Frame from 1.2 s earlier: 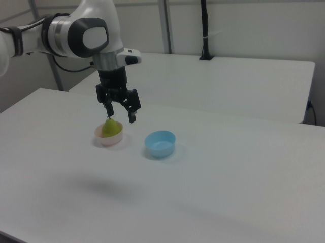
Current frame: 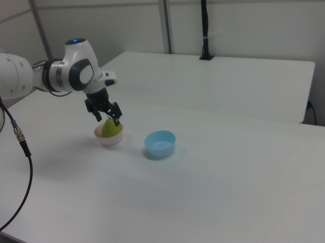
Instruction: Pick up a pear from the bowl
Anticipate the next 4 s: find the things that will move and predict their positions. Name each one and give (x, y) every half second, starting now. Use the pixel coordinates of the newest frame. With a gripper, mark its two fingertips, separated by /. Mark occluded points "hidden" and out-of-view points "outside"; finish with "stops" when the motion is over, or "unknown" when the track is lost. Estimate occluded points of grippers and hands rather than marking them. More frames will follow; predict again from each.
green pear: (111, 129) (111, 129) (111, 126) (113, 125) (116, 135) (119, 145) (121, 154) (121, 159) (120, 162)
gripper: (117, 125)/(101, 121) (118, 130)/(102, 127) (117, 131)/(104, 128) (119, 117)/(105, 114) (124, 120)/(108, 118) (127, 146)/(110, 145) (130, 154)/(112, 154) (132, 148)/(111, 148) (128, 121)/(107, 119)

